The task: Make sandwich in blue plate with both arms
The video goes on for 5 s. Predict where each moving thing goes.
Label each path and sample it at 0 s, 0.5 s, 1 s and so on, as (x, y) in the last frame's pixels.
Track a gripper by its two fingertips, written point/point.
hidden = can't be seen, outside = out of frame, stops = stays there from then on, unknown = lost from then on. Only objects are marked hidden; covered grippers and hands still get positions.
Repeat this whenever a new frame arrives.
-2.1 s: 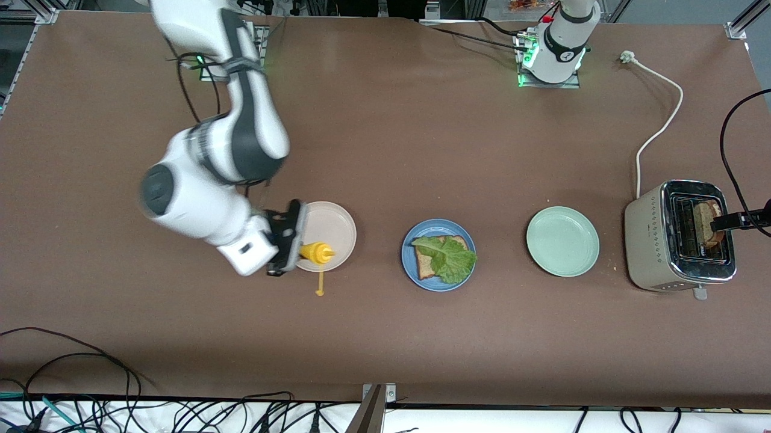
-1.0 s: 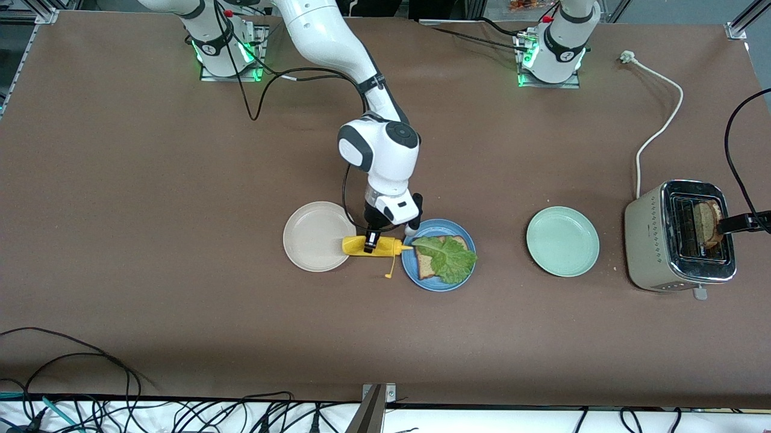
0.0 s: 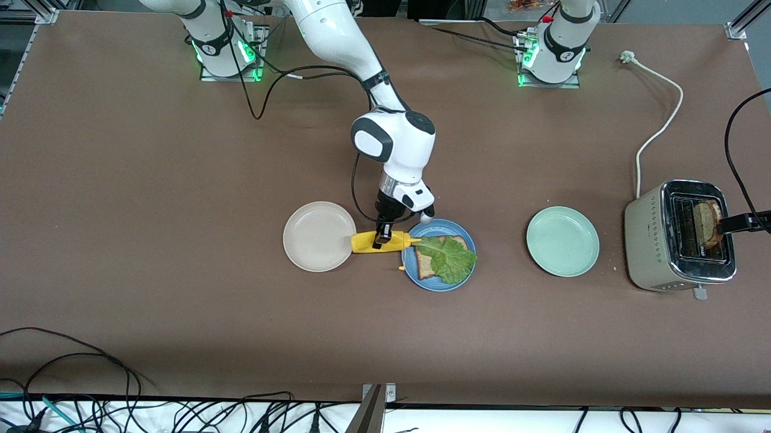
yellow mustard bottle: (382, 242) (383, 238) (351, 220) (284, 214) (212, 213) (198, 207) (192, 201) (210, 200) stops
toasted bread slice: (707, 225) (707, 225) (707, 225) (708, 225) (709, 225) (713, 219) (715, 213) (696, 215) (624, 216) (535, 218) (480, 227)
robot's left gripper: (720, 229)/(765, 226) (719, 226)/(762, 223) (698, 222)/(736, 218) (699, 221)/(717, 220) (709, 222)/(715, 221) (723, 218)/(727, 218) (727, 201)/(731, 201) (709, 203)/(713, 204) (638, 205)/(641, 206) (542, 209)/(545, 209) (480, 224)/(483, 223)
robot's right gripper: (376, 247)/(376, 245) (376, 249)/(376, 247) (351, 226)/(352, 223) (255, 216)/(257, 213) (209, 215)/(209, 212) (190, 209)/(190, 206) (200, 202)/(200, 199) (220, 199)/(219, 197) (224, 199)/(223, 197) (224, 201)/(223, 198) (223, 210)/(219, 191)

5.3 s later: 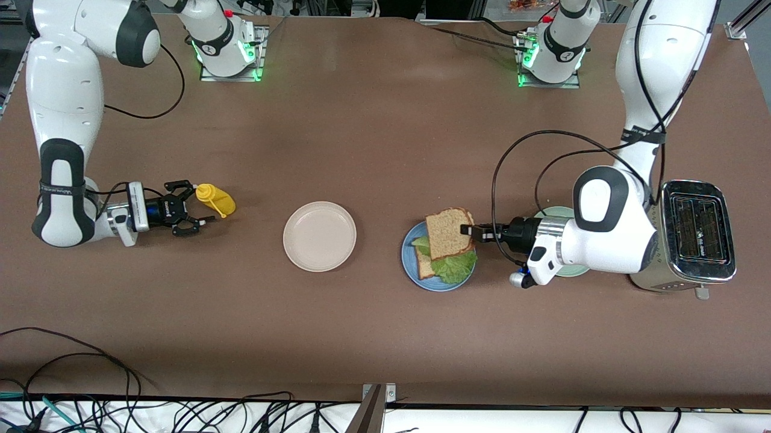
toasted bread slice: (449, 232) (439, 233) (431, 234) (437, 235) stops
robot's left gripper: (462, 227)/(464, 227) (444, 231)/(446, 230) (441, 229)/(444, 228) (450, 237)/(463, 232) (449, 237)/(465, 232) (462, 245)/(480, 238) (486, 240)/(511, 237) (557, 238)/(591, 238) (609, 181)/(653, 184) (648, 130)/(700, 130) (658, 131)/(712, 128)
robot's right gripper: (215, 215)/(210, 189) (198, 218)/(193, 187) (152, 227)/(146, 192) (124, 207)/(125, 175) (97, 188)/(124, 164) (90, 201)/(132, 180) (104, 199)/(147, 185) (124, 189)/(168, 180) (118, 189)/(163, 181) (110, 195)/(155, 187) (102, 199)/(149, 191)

